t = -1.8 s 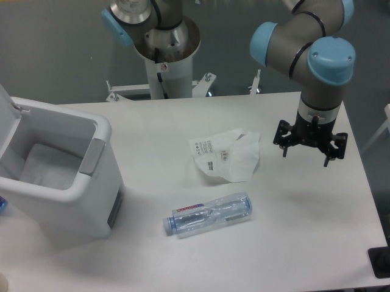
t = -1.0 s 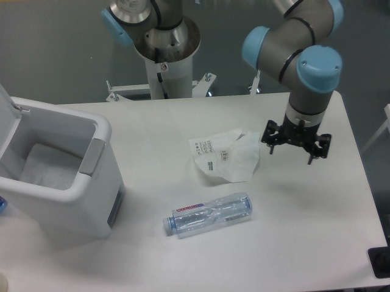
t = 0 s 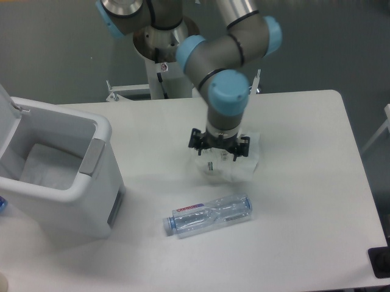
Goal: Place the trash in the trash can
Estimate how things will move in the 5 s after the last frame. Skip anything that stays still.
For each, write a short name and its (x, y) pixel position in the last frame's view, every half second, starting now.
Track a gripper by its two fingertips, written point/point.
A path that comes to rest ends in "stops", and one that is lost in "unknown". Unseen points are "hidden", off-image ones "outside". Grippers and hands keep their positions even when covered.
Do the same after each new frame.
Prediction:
white plastic bag: (227, 156) (229, 157) (232, 157) (236, 159) (238, 162) (228, 159) (207, 149) (169, 147) (128, 142) (67, 116) (32, 121)
gripper: (231, 158)/(199, 153) (223, 164)/(191, 166) (221, 170)/(197, 174) (212, 174)/(212, 174) (213, 169)/(213, 169) (207, 150)/(207, 150) (190, 126)/(190, 126) (160, 122)/(160, 122) (101, 91)/(101, 91) (43, 45)/(43, 45) (2, 44)/outside

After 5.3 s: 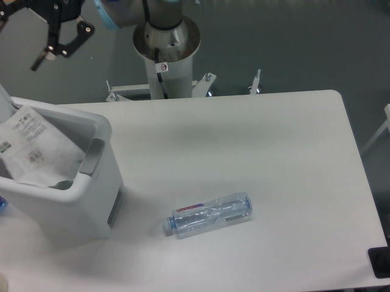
white plastic bag: (39, 149) (44, 157) (49, 165) (52, 169) stops
gripper: (41, 68)/outside (113, 105)/(60, 75) (208, 155)/(165, 141) (236, 185)/(196, 180) (233, 211)/(197, 207) (205, 228)/(169, 217) (209, 226)/(180, 206) (206, 225)/(183, 202) (199, 232)/(178, 208) (195, 238)/(179, 220) (197, 243)/(181, 228)

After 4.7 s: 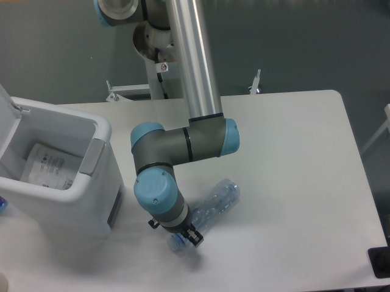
clear plastic bottle: (205, 215) (207, 226) (198, 225) (173, 209) (148, 192) (124, 169) (98, 139) (65, 125) (30, 121) (36, 141) (46, 163)
gripper: (195, 240)/(180, 224) (199, 248)/(183, 236) (205, 259)/(186, 251) (166, 213)/(140, 204) (148, 199)/(122, 189) (120, 172)/(91, 160) (102, 139)/(71, 127) (50, 116)/(19, 102) (13, 121)/outside (25, 134)/outside (46, 142)/outside

